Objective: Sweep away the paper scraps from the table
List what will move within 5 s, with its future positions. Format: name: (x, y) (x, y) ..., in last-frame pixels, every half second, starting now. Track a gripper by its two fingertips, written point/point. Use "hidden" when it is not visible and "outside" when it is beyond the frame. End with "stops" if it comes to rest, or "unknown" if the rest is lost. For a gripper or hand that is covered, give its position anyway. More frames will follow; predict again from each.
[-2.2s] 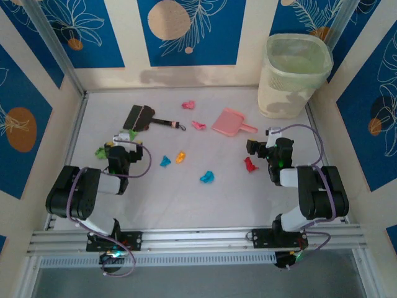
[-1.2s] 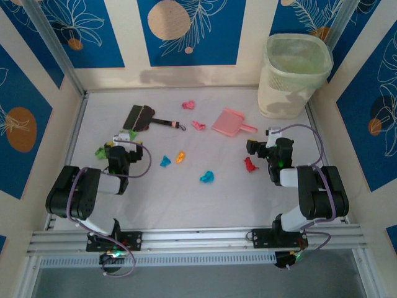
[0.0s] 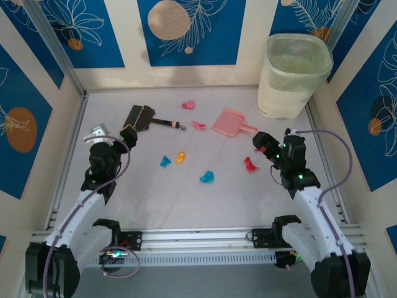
dark brown hand brush: (148, 119) (148, 119) (148, 119) (148, 119) (148, 119) (148, 119) (148, 119) (148, 120) (150, 122) (153, 124) (155, 125)
robot's left gripper: (111, 136)/(129, 127) (133, 139)/(150, 127) (139, 148)/(154, 133) (152, 138)/(166, 123) (150, 142)/(163, 126) (135, 148)/(148, 130) (132, 148)/(144, 129) (131, 149)/(144, 131) (129, 150)/(143, 132) (128, 152)/(142, 134) (129, 153)/(143, 136)
robot's right gripper: (258, 136)/(273, 147) (197, 141)/(214, 140) (186, 130)/(203, 130) (189, 126)/(204, 127) (178, 122)/(189, 120) (171, 127)/(183, 124) (169, 126)/(180, 122) (166, 129)/(177, 125) (167, 134)/(174, 131) (167, 136)/(171, 133) (176, 144)/(180, 143)

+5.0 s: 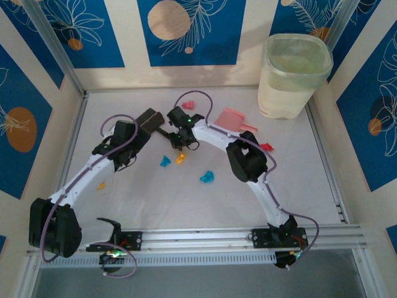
dark brown hand brush: (155, 125) (161, 126) (161, 126) (161, 126) (161, 126) (162, 126) (164, 126) (176, 128) (194, 129) (250, 150) (264, 149)
robot's left gripper: (129, 153)/(143, 135) (138, 158)/(154, 144) (132, 161)/(150, 151) (129, 162)/(146, 151) (129, 163)/(146, 152) (130, 163)/(147, 152) (130, 163)/(147, 153) (137, 159)/(154, 151) (156, 151)/(171, 153) (187, 162)/(200, 176) (225, 173)/(233, 199)
robot's right gripper: (176, 144)/(180, 143) (179, 149)/(183, 149) (172, 148)/(184, 149) (162, 128)/(174, 127) (167, 136)/(177, 134) (166, 137)/(175, 134) (169, 137)/(173, 135) (172, 128)/(176, 127) (193, 141)/(198, 142) (238, 159)/(242, 162) (257, 156)/(259, 160)

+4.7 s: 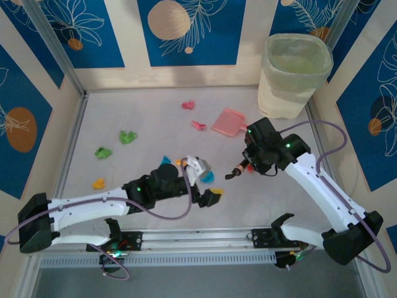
dark brown hand brush: (260, 147) (266, 150) (263, 152) (259, 152) (257, 152) (256, 151) (249, 148) (226, 141) (205, 141) (183, 141) (171, 141)
robot's left gripper: (210, 168)/(223, 190) (230, 172)/(236, 196) (242, 163)/(248, 185) (239, 161)/(246, 176) (235, 162)/(241, 174) (237, 167)/(237, 168) (231, 162)/(234, 166) (200, 154)/(205, 158) (157, 163)/(162, 165) (153, 167)/(159, 169) (152, 168)/(157, 170)
robot's right gripper: (248, 157)/(251, 160) (256, 160)/(259, 164) (253, 164)/(255, 167) (248, 163)/(250, 167) (245, 163)/(248, 167) (244, 162)/(246, 166) (240, 156)/(244, 162) (237, 138)/(250, 152) (234, 129)/(254, 132) (231, 134)/(251, 131) (243, 137)/(260, 132)

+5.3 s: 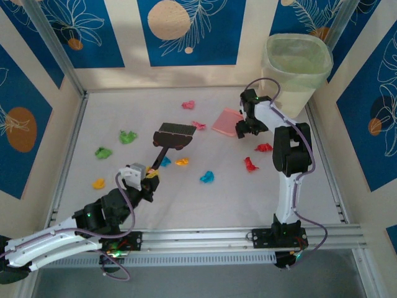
dark brown hand brush: (171, 142) (170, 142) (170, 142) (170, 142) (171, 142) (171, 143) (172, 143) (172, 143) (172, 143) (175, 139) (188, 129)
pink dustpan: (231, 123) (231, 123) (226, 124) (225, 125) (225, 126) (226, 127) (227, 127) (231, 126) (226, 121) (229, 143) (239, 155)
robot's left gripper: (152, 168)/(157, 170) (151, 168)/(157, 170) (152, 168)/(157, 170) (152, 168)/(157, 170) (152, 168)/(157, 170) (153, 169)/(158, 171) (153, 169)/(158, 171) (153, 169)/(159, 171) (153, 168)/(159, 170) (155, 168)/(160, 170) (169, 149)/(175, 151)
robot's right gripper: (244, 136)/(259, 131) (245, 133)/(259, 128) (235, 136)/(246, 133) (228, 138)/(239, 136) (230, 141)/(242, 140) (235, 137)/(248, 137) (234, 144)/(245, 142) (236, 143)/(241, 142) (231, 138)/(236, 137) (237, 168)/(243, 167) (241, 181)/(247, 181)

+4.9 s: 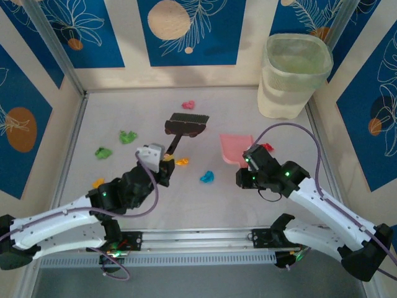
dark brown hand brush: (183, 131) (209, 120) (246, 131) (253, 136) (254, 141) (253, 145) (248, 143) (241, 128) (209, 105) (176, 100) (173, 114)
pink dustpan: (237, 152) (246, 166) (266, 174) (269, 172) (267, 167) (265, 163) (264, 156) (261, 142) (246, 120) (247, 91) (274, 43)
red paper scrap: (264, 148) (264, 148) (264, 148) (262, 151) (260, 155) (258, 158) (257, 155) hidden (239, 124) (242, 99) (275, 56)
robot's left gripper: (165, 154)/(171, 155) (197, 132)/(203, 133) (236, 135)/(240, 137) (244, 138)/(249, 141) (241, 141)/(245, 144) (237, 145)/(240, 148) (233, 143)/(237, 146) (222, 132)/(226, 134) (184, 119)/(189, 120) (156, 127)/(161, 127) (155, 138)/(160, 138)
robot's right gripper: (239, 178)/(245, 178) (243, 189)/(249, 190) (262, 192)/(268, 195) (257, 190)/(263, 193) (254, 184)/(260, 186) (255, 178)/(260, 181) (256, 173)/(261, 175) (254, 164)/(260, 165) (242, 146)/(248, 147) (239, 121)/(245, 121) (258, 71)/(263, 75)

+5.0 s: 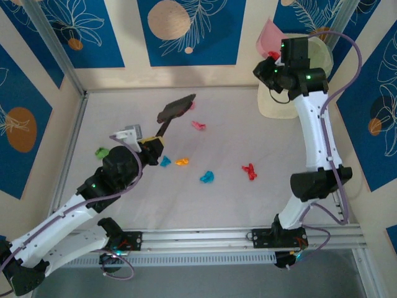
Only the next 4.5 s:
dark brown hand brush: (173, 114) (183, 128) (188, 137) (181, 133) (162, 127) (172, 132) (213, 143) (232, 152) (234, 161) (234, 166)
pink dustpan: (274, 43) (280, 38) (283, 33) (267, 47) (239, 101) (231, 158) (236, 188) (240, 191) (241, 185) (242, 181)
robot's left gripper: (155, 138)/(160, 137) (163, 155)/(167, 155) (164, 157)/(168, 158) (161, 156)/(166, 157) (143, 154)/(148, 154) (150, 155)/(155, 155) (192, 153)/(197, 155) (217, 158)/(221, 160) (220, 166)/(225, 168) (216, 168)/(220, 171)
robot's right gripper: (258, 72)/(263, 76) (272, 56)/(273, 62) (271, 42)/(270, 49) (259, 57)/(260, 63) (236, 126)/(240, 129) (229, 186)/(234, 188) (239, 209)/(245, 211) (244, 217)/(250, 219) (238, 207)/(244, 208) (238, 200)/(243, 201)

